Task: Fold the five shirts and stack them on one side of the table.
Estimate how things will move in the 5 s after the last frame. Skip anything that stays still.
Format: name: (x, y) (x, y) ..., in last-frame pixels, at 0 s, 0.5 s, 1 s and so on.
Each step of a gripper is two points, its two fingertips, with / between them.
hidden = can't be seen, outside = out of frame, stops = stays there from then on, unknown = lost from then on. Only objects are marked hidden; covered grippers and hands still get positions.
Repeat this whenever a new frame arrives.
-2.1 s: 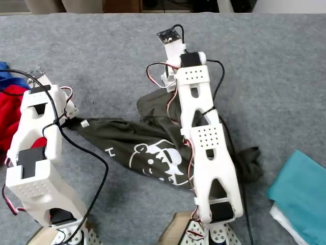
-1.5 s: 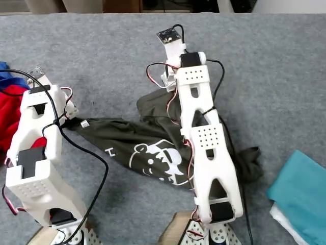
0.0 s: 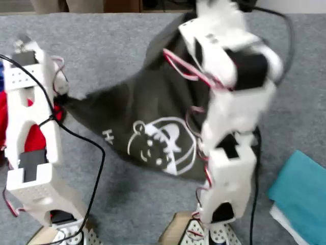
dark olive printed T-shirt: (166, 112) (193, 86) (203, 118) (194, 135) (183, 141) (158, 102) (150, 94) (150, 109) (155, 128) (156, 133) (156, 133)
left gripper: (61, 101)/(64, 99) (47, 62)/(50, 60) (8, 52)/(12, 50) (4, 76)/(7, 73) (9, 90)/(12, 88) (48, 67)/(51, 65) (60, 53)/(63, 50) (57, 62)/(60, 60) (71, 90)/(74, 88) (81, 131)/(84, 129) (84, 154)/(87, 152)
right gripper: (195, 20)/(199, 18) (253, 18)/(260, 18) outside outside outside (237, 7)/(242, 5) (226, 21)/(230, 19) (231, 28)/(235, 26) (225, 68)/(229, 66) (222, 122)/(226, 120) (225, 159)/(229, 156)

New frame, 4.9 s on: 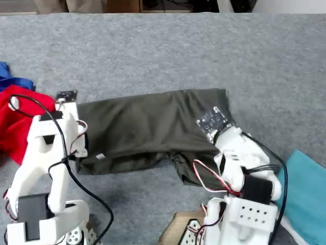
left gripper: (83, 153)/(86, 151) (86, 158)/(89, 157) (85, 165)/(92, 161) (82, 148)/(89, 145) (80, 132)/(85, 129) (78, 120)/(82, 118) (74, 116)/(79, 113) (71, 111)/(76, 108) (67, 119)/(71, 116) (62, 135)/(66, 132) (62, 135)/(66, 132)
right gripper: (225, 157)/(229, 154) (223, 168)/(228, 165) (219, 171)/(240, 146) (218, 146)/(232, 130) (217, 121)/(225, 113) (215, 110)/(220, 107) (211, 120)/(217, 116) (207, 130)/(215, 125) (199, 141)/(207, 135) (188, 153)/(196, 147) (194, 166)/(202, 158)

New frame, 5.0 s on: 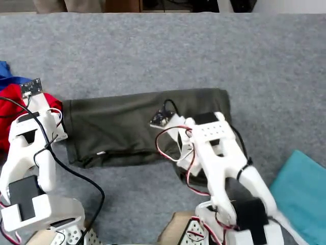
right gripper: (194, 166)/(202, 158) (197, 157)/(206, 150) (197, 170)/(204, 163) (198, 160)/(204, 154) (201, 148)/(206, 143) (201, 154)/(205, 149) (199, 165)/(203, 161) (206, 157)/(211, 154) (216, 124)/(221, 121) (216, 106)/(221, 104) (213, 106)/(218, 104)

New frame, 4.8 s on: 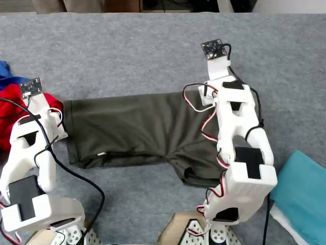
left gripper: (62, 134)/(66, 132) (65, 122)/(70, 119) (73, 122)/(77, 119) (74, 121)/(78, 118) (79, 129)/(83, 126) (78, 149)/(82, 147) (73, 136)/(78, 134) (75, 113)/(80, 110) stops
right gripper: (213, 106)/(218, 104) (213, 106)/(218, 104) (217, 105)/(221, 103) (219, 103)/(224, 102) (219, 106)/(224, 104) (216, 108)/(220, 106) (217, 106)/(221, 104) (222, 106)/(226, 104) (222, 110)/(226, 108) (229, 115)/(233, 113) (231, 122)/(236, 119)

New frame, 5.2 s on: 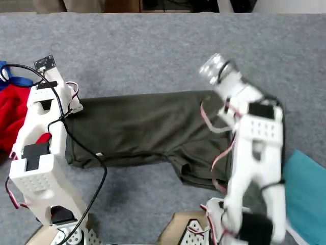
dark olive printed T-shirt: (152, 133) (152, 133) (152, 133) (152, 133) (152, 132) (150, 130) (146, 125) (143, 123) stops
right gripper: (231, 125)/(236, 121) (220, 171)/(226, 158) (218, 177)/(223, 161) (216, 180)/(220, 165) (219, 173)/(220, 169) (219, 160)/(220, 156) (214, 128)/(216, 124) (206, 107)/(208, 101) (206, 110)/(214, 96) (211, 124)/(216, 116) (210, 107)/(214, 100)

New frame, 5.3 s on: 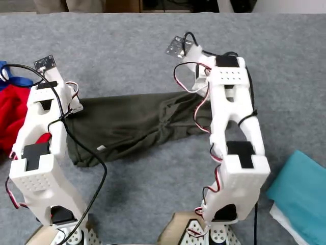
left gripper: (76, 112)/(81, 109) (76, 112)/(81, 109) (76, 112)/(81, 109) (76, 112)/(81, 109) (76, 112)/(81, 109) (72, 109)/(79, 106) (66, 123)/(80, 117) (65, 139)/(83, 130) (69, 145)/(86, 136) (75, 138)/(86, 133) (82, 129)/(86, 127)
right gripper: (209, 96)/(213, 91) (211, 116)/(216, 112) (220, 128)/(224, 124) (205, 122)/(209, 118) (188, 116)/(192, 112) (206, 107)/(211, 104) (225, 101)/(230, 99) (227, 101)/(232, 99) (227, 101)/(232, 99) (242, 100)/(247, 99) (261, 99)/(266, 100)

